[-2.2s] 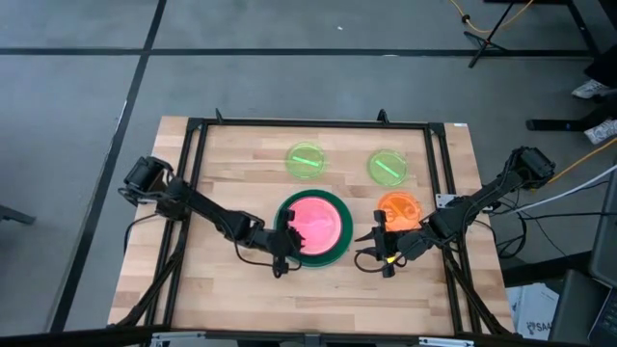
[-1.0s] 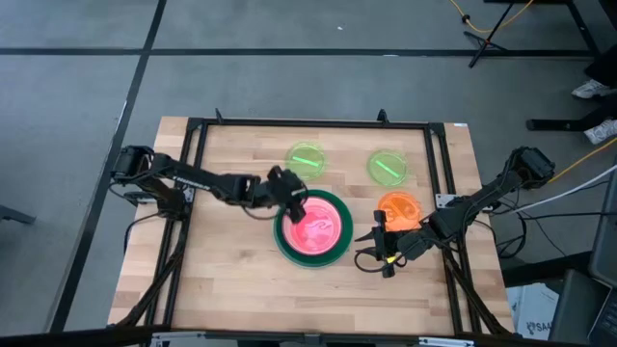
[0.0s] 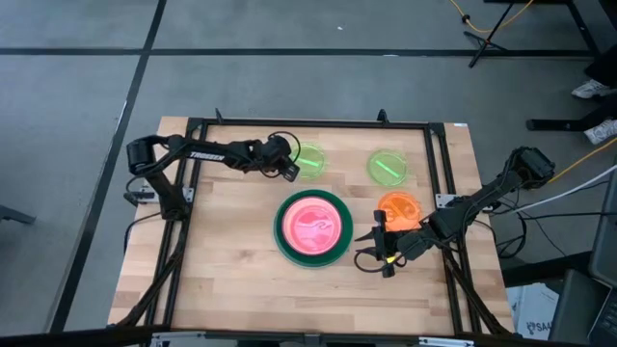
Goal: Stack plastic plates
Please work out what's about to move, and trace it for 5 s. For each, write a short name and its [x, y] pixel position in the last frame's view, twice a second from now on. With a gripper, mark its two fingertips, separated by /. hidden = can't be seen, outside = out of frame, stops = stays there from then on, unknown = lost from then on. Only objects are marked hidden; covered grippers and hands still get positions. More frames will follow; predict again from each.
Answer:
translucent green plate: [306, 161] [306, 161] [306, 160] [305, 166] [304, 168] [303, 164] [302, 160] [309, 189] [314, 217] [314, 227] [313, 227]
robot's left gripper: [284, 160]/[289, 163] [282, 163]/[288, 166] [284, 163]/[290, 166] [287, 164]/[289, 165] [286, 160]/[286, 160] [285, 155]/[285, 155] [285, 143]/[285, 143] [297, 169]/[297, 169] [306, 200]/[306, 200] [306, 203]/[306, 204] [305, 202]/[307, 207]

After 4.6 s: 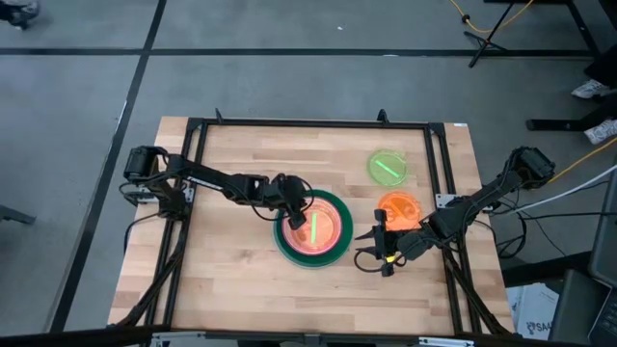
translucent green plate: [388, 168] [388, 168] [388, 168] [388, 168] [388, 168] [388, 168] [388, 168] [388, 166] [385, 163] [372, 170] [358, 182]
robot's left gripper: [306, 202]/[307, 204] [307, 205]/[309, 210] [311, 237]/[311, 243] [315, 242]/[316, 247] [315, 242]/[315, 248] [315, 242]/[315, 248] [315, 242]/[315, 248] [315, 242]/[315, 247] [315, 242]/[315, 248] [313, 245]/[313, 251] [310, 244]/[310, 250]
robot's right gripper: [356, 248]/[355, 240] [356, 248]/[355, 240] [358, 221]/[359, 213] [369, 197]/[372, 190] [371, 186]/[375, 180] [372, 179]/[376, 173] [369, 182]/[373, 176] [373, 179]/[377, 174] [375, 177]/[375, 176] [367, 183]/[367, 183] [361, 194]/[361, 194]

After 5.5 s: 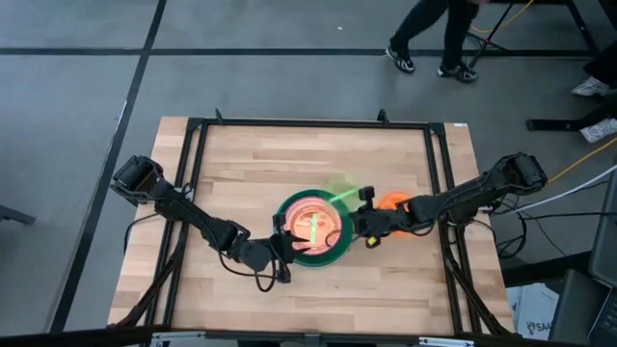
translucent green plate: [343, 195] [325, 221] [318, 228] [316, 221] stops
robot's right gripper: [349, 214]/[349, 214] [341, 237]/[341, 237] [332, 245]/[332, 244] [329, 238]/[329, 238] [333, 242]/[331, 232] [359, 234]/[357, 224] [369, 228]/[369, 219] [359, 230]/[360, 221] [374, 240]/[375, 230] [383, 246]/[383, 236] [391, 236]/[392, 227]

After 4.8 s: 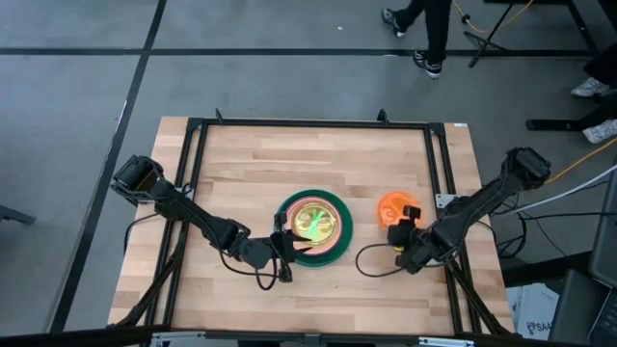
translucent orange plate: [399, 213] [399, 213] [399, 213] [392, 208] [377, 211] [355, 218] [331, 223] [317, 223] stops
robot's right gripper: [390, 238]/[392, 229] [386, 235]/[389, 226] [389, 231]/[391, 223] [392, 226]/[392, 225] [379, 230]/[379, 230] [365, 238]/[365, 238] [345, 242]/[345, 242] [329, 241]/[329, 241] [324, 242]/[324, 242] [324, 241]/[323, 240] [327, 243]/[325, 233]

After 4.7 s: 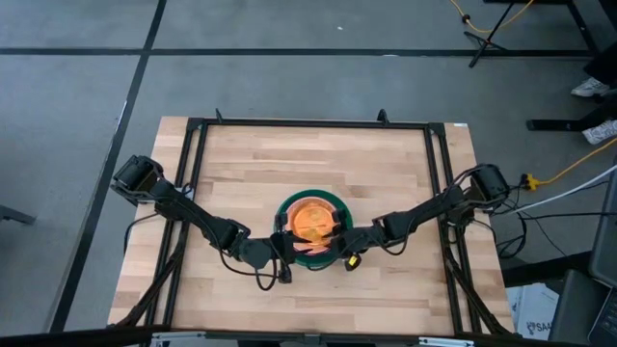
robot's left gripper: [312, 242]/[313, 248] [311, 242]/[311, 248] [309, 225]/[309, 231] [290, 205]/[290, 211] [264, 186]/[264, 191] [252, 181]/[253, 186] [251, 192]/[251, 197] [248, 181]/[248, 186] [245, 190]/[245, 195] stops
robot's right gripper: [324, 244]/[323, 237] [335, 240]/[333, 230] [357, 228]/[355, 218] [376, 215]/[375, 205] [383, 213]/[383, 203] [388, 207]/[388, 207] [389, 218]/[388, 218] [386, 210]/[386, 210] stops

